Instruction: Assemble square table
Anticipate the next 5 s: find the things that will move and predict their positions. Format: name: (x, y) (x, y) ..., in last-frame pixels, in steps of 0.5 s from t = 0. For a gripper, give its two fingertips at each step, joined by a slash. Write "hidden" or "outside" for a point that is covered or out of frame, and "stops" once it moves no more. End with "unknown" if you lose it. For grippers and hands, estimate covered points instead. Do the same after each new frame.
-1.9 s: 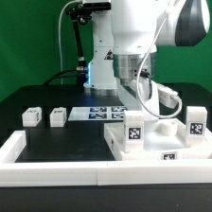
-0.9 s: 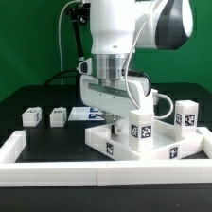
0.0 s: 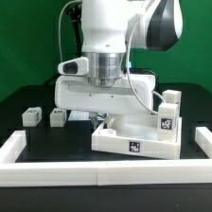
white square tabletop: (138, 134) (139, 131) (130, 129) (121, 128) (112, 129) (98, 128) (112, 136) (113, 138) (131, 140) (146, 141) (149, 142)
white table leg: (168, 123) (173, 116) (166, 111) (159, 107) (147, 106) (125, 103) (136, 106) hidden hidden hidden hidden
white table leg: (172, 107) (155, 102) (136, 101) (118, 100) hidden (76, 101) (84, 106) (85, 107) (104, 108) (119, 109) (120, 109)
gripper: (101, 132)/(103, 132) (98, 132)/(101, 132) (97, 134)/(100, 134) (99, 135)/(101, 135) (104, 140)/(105, 139) (103, 141)/(103, 140) (118, 152)/(118, 150) (116, 153)/(116, 151) (146, 158)/(146, 156) (148, 158)/(148, 157) (158, 159)/(158, 158)

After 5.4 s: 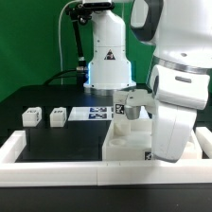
white square tabletop: (151, 142) (158, 142) (163, 142) (160, 143) stops
white table leg: (122, 109) (125, 110) (127, 111) (128, 113) stops
gripper: (156, 160)/(156, 159) (171, 161)/(170, 159) (169, 161)/(169, 159) (168, 163)/(165, 153) (168, 164)/(163, 144) (169, 145)/(170, 128) (165, 128)/(176, 115) (155, 128)/(170, 116) (119, 119)/(147, 111) (97, 119)/(127, 111) (64, 114)/(99, 108)

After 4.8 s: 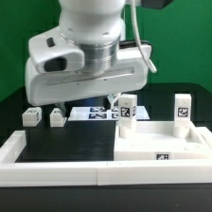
gripper: (74, 114)/(108, 108) (54, 114)/(89, 108) (35, 111)/(69, 108) (32, 113)/(65, 111) (40, 114)/(71, 113) (42, 114)/(72, 113) (45, 113)/(73, 112) (47, 114)/(74, 113) (48, 116)/(75, 115) (48, 116)/(75, 115) (56, 117)/(68, 117)

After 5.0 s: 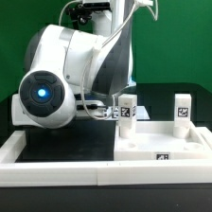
white table leg: hidden hidden hidden hidden (69, 79) (69, 71) (75, 69) (90, 70) (103, 79) (139, 83) (155, 89)
gripper: (56, 117)/(68, 117) (56, 117)/(68, 117) (60, 96)/(72, 95) (62, 86)/(74, 86) (62, 83)/(75, 82) (62, 68)/(77, 67) (65, 68)/(81, 67) (86, 66)/(103, 65) (89, 71)/(106, 70) (141, 81)/(160, 79) (143, 81)/(162, 79)

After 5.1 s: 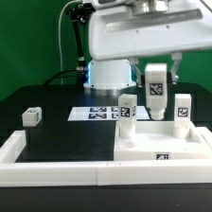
white table leg: (156, 90) (175, 103) (179, 108) (191, 114) (192, 117) (195, 121) (196, 123) (198, 126) stops
gripper: (145, 83)/(164, 81) (166, 98)/(185, 97) (171, 103)/(190, 102) (182, 109)/(201, 108) (183, 111)/(201, 110) (187, 115)/(205, 114) (190, 122)/(208, 121) (192, 123)/(210, 122) (190, 123)/outside (181, 124)/outside (180, 112)/outside

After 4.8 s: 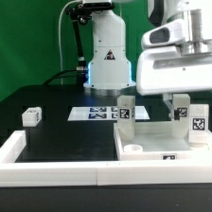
gripper: (180, 118)/outside (178, 114)/outside (170, 112)/(210, 111) (181, 117)/outside (192, 116)/(210, 116) (193, 116)/(210, 117) (196, 116)/(210, 119) (198, 115)/(210, 120) (188, 115)/outside (184, 117)/outside (184, 119)/outside

